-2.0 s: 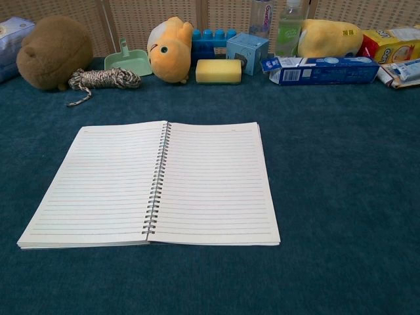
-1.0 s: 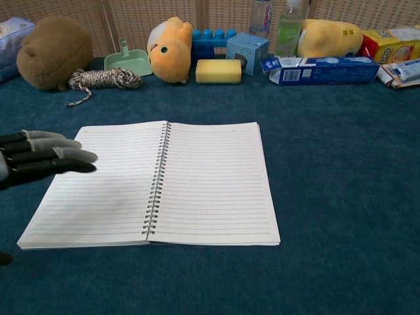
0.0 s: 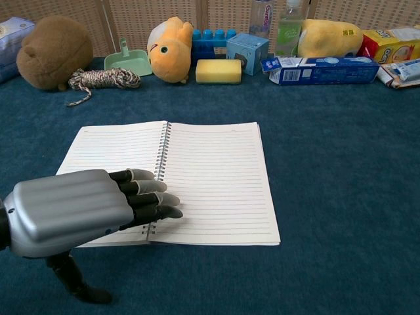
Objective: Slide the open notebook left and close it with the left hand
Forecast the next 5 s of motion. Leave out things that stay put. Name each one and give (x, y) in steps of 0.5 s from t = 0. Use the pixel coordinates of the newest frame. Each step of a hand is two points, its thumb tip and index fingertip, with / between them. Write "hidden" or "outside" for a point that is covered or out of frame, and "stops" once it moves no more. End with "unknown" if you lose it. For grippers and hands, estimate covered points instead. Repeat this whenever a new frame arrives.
white spiral notebook: (158, 180) (157, 180) (135, 178) (105, 178) (75, 189) (60, 196) (60, 196) (60, 196) (46, 197) (23, 200) (11, 207)
left robot hand: (111, 299)/(182, 215) (115, 306)/(178, 226) (73, 308)/(142, 222) (20, 313)/(87, 226) (0, 314)/(37, 242) outside (8, 305)/(61, 223) (29, 313)/(112, 241) (7, 314)/(92, 254) (0, 314)/(43, 271) outside

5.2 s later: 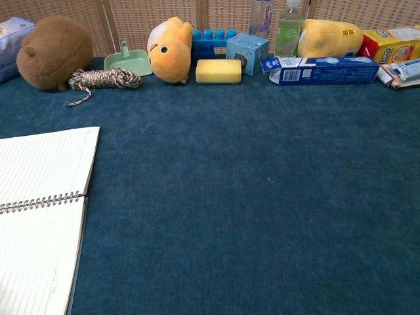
white spiral notebook: (8, 210) (8, 210) (6, 214) (1, 233) (0, 241) stops

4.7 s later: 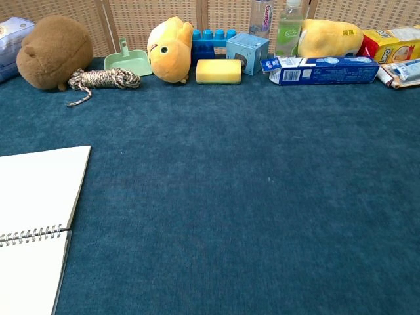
white spiral notebook: (0, 241) (0, 241) (0, 241) (0, 240) (1, 237) (1, 237) (2, 236) (3, 234) (6, 230) (14, 209) (20, 182)

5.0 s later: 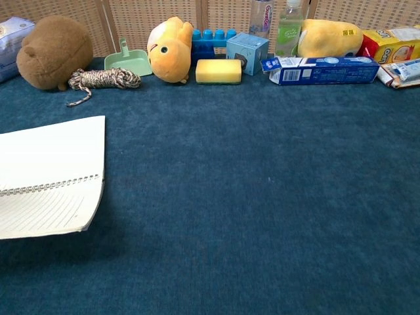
white spiral notebook: (20, 182) (25, 157) (31, 130) (33, 125) (36, 123) (41, 126) (44, 128) (46, 130) (47, 132) (49, 133) (51, 134)
left robot hand: outside outside outside outside outside outside outside (2, 106)/(20, 60) (9, 125)/(39, 86) outside outside

